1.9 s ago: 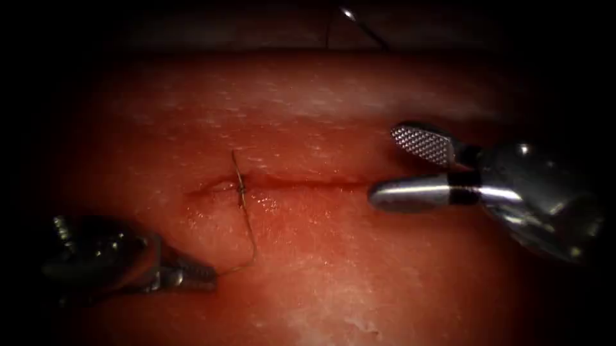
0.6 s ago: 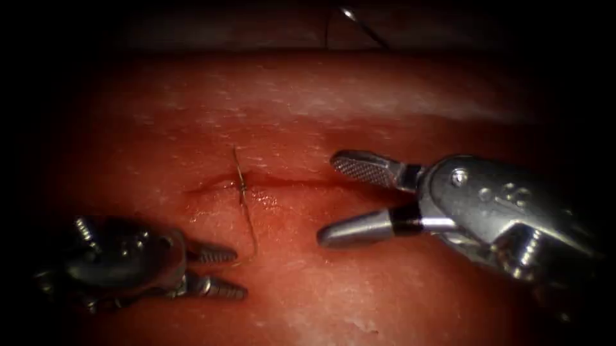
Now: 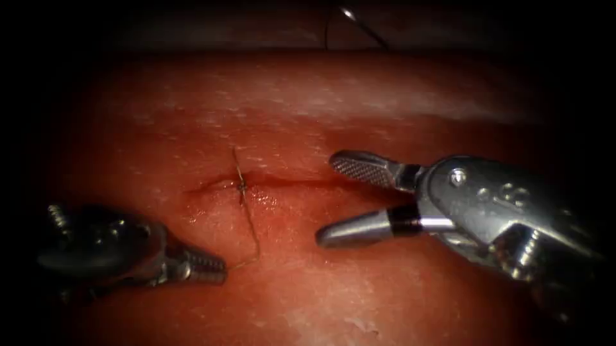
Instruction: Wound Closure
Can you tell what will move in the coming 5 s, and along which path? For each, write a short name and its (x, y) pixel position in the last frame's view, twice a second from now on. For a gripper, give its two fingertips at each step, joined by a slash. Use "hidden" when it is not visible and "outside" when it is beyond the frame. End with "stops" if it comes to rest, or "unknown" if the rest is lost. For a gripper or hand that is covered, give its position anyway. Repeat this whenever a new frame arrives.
short suture tail: (254, 253) (254, 252) (256, 255) (250, 252) (237, 233) (225, 219) (219, 215) (212, 215) (205, 217) hidden hidden
left gripper: (225, 265)/(225, 277) (225, 261)/(225, 273) (246, 269)/(250, 287) (246, 270)/(246, 282) (237, 248)/(237, 260) (227, 231)/(226, 241) (222, 225)/(221, 237) (219, 225)/(218, 236) (188, 224)/(187, 235) (90, 189)/(90, 204) (92, 183)/(96, 212)
right gripper: (329, 159)/(316, 237) (328, 160)/(316, 237) (328, 161)/(315, 239) (320, 165)/(307, 243) (299, 172)/(288, 252) (231, 164)/(220, 238) (183, 161)/(182, 228) (166, 170)/(170, 224) (178, 182)/(178, 211) (254, 136)/(248, 214) (285, 131)/(278, 210)

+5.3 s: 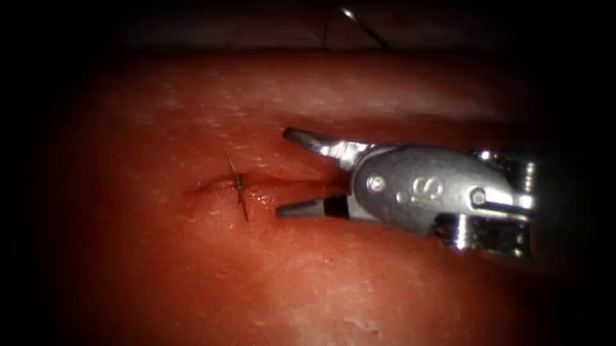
long suture thread: (327, 27) (327, 27) (327, 27) (326, 27) (320, 28) (313, 29) (315, 27) (298, 38) (277, 50) (278, 87) (314, 138)
left gripper: outside outside (226, 73)/(232, 118) (319, 44)/(331, 76) (315, 41)/(326, 69) (311, 39)/(321, 62) (315, 32)/(326, 55) (300, 34)/(307, 50) (283, 37)/(284, 46) (259, 180)/(261, 196) outside
right gripper: (283, 133)/(276, 211) (356, 117)/(341, 196) (420, 105)/(398, 184) (437, 104)/(414, 181) (425, 107)/(403, 185) (414, 110)/(391, 189) (402, 114)/(379, 193) (402, 114)/(378, 194) (403, 114)/(379, 194) (409, 111)/(385, 193) (410, 111)/(385, 192)

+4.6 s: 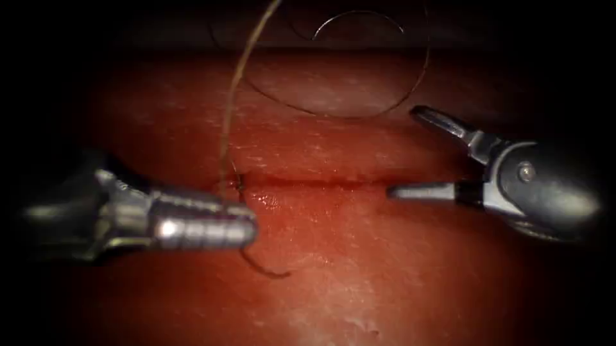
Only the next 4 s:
curved suture needle: (358, 17) (361, 21) (361, 21) (361, 21) (361, 21) (369, 22) (381, 25) stops
long suture thread: (279, 96) (322, 149) (295, 139) (287, 140) (286, 142) hidden hidden hidden hidden
left gripper: (254, 215)/(256, 234) outside outside outside outside outside outside (284, 77)/(293, 168) (266, 121)/(273, 196)
right gripper: (411, 111)/(387, 192) (410, 111)/(385, 192) (403, 114)/(379, 194) (395, 116)/(369, 193) (382, 110)/(355, 176) (388, 108)/(362, 169) (409, 111)/(384, 172) (431, 137)/(420, 215) (444, 128)/(438, 213)

